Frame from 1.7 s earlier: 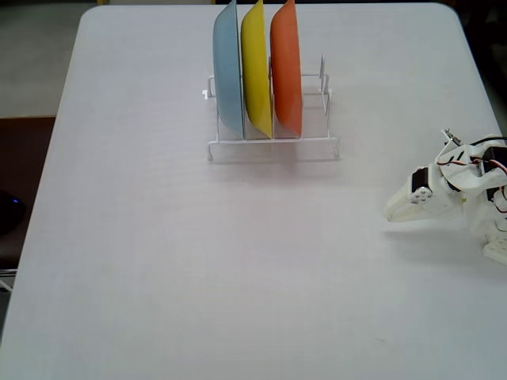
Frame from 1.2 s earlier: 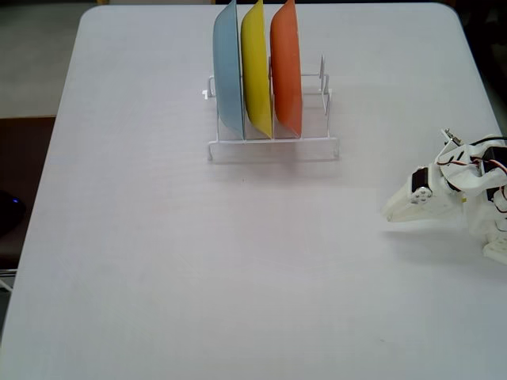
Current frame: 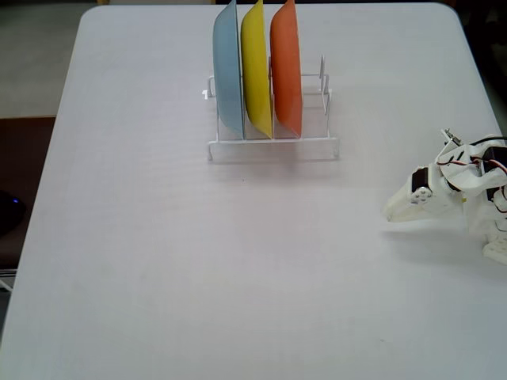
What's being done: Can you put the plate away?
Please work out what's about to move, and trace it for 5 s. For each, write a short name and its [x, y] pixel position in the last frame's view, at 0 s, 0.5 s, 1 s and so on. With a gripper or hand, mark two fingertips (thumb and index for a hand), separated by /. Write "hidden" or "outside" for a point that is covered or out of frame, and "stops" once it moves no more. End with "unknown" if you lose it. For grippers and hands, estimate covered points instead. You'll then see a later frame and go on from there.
cream plate: hidden hidden hidden hidden [155, 259] [273, 224] [290, 225] [292, 225] [295, 224] stops
human hand: outside outside outside outside [119, 187]/[146, 185] [218, 172]/[235, 170] [234, 175]/[251, 174] [237, 173]/[254, 175] [240, 171]/[257, 176] stops
gripper: [387, 217]/[387, 217] [387, 217]/[387, 217] [387, 217]/[387, 217] [387, 217]/[387, 217] [387, 217]/[387, 217] [387, 216]/[387, 215] [386, 212]/[386, 212] [353, 177]/[353, 176] [316, 171]/[316, 170] [273, 176]/[273, 176] [248, 194]/[237, 189]

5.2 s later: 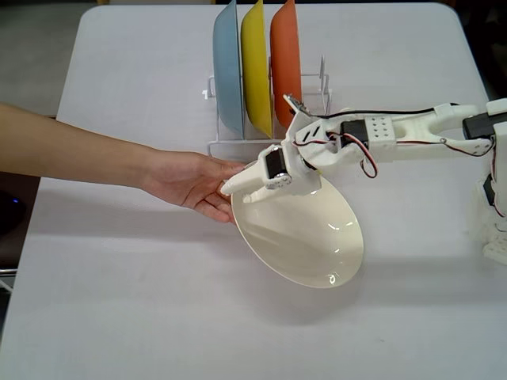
cream plate: [297, 223] [303, 230] [309, 237] [314, 236] [330, 188] [351, 133] [360, 81] [349, 58] [342, 51] [338, 46] [337, 37]
human hand: [244, 169]/[260, 177] [246, 171]/[263, 179] [248, 172]/[267, 182] [250, 170]/[271, 184] [248, 166]/[271, 185] [246, 164]/[271, 185] outside outside outside outside outside
gripper: [242, 197]/[228, 191] [243, 211]/[222, 200] [243, 226]/[226, 215] [258, 209]/[254, 207] [302, 148]/[302, 148] [379, 99]/[379, 99] [391, 70]/[391, 70] [362, 58]/[362, 58] [365, 43]/[365, 43] [354, 32]/[354, 33] [343, 20]/[342, 20]

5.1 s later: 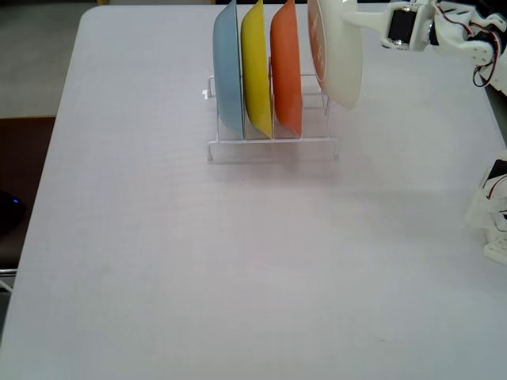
cream plate: [337, 35] [338, 30] [328, 32] [322, 53] [321, 66] [318, 68] stops
gripper: [345, 16]/[345, 16] [353, 4]/[352, 4] outside [329, 17]/[329, 17] [327, 35]/[327, 35] [329, 50]/[313, 35] [344, 81]/[326, 58] [354, 165]/[347, 153] [366, 185]/[366, 185] [372, 200]/[372, 200] [371, 205]/[371, 205]

